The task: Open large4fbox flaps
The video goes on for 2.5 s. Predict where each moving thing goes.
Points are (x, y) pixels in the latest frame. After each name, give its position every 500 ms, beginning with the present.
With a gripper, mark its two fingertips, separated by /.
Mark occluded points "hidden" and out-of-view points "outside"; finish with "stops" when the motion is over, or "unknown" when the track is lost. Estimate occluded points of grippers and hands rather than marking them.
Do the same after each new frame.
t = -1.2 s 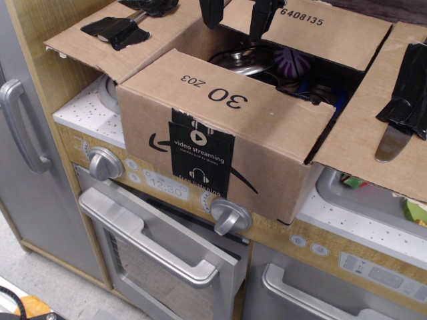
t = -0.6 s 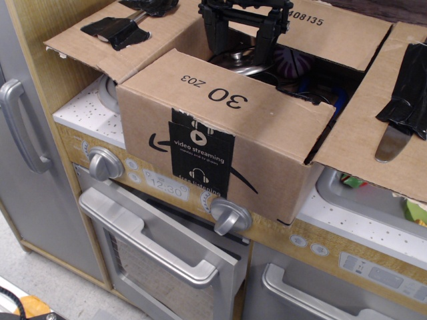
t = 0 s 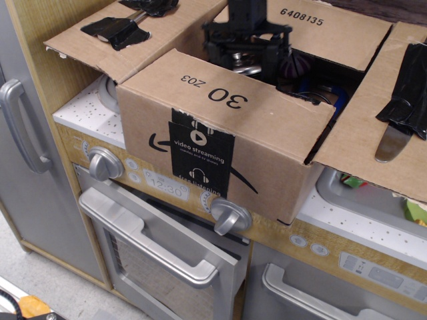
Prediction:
cardboard box flap marked 30 Z03: (232, 101) (234, 93) (231, 76) (217, 75) (193, 110) (184, 164)
black robot gripper: (221, 75)/(268, 88) (223, 65)/(270, 77) (225, 43)/(274, 55) (194, 47)/(252, 60) (148, 81)/(211, 92) (128, 134)/(183, 136)

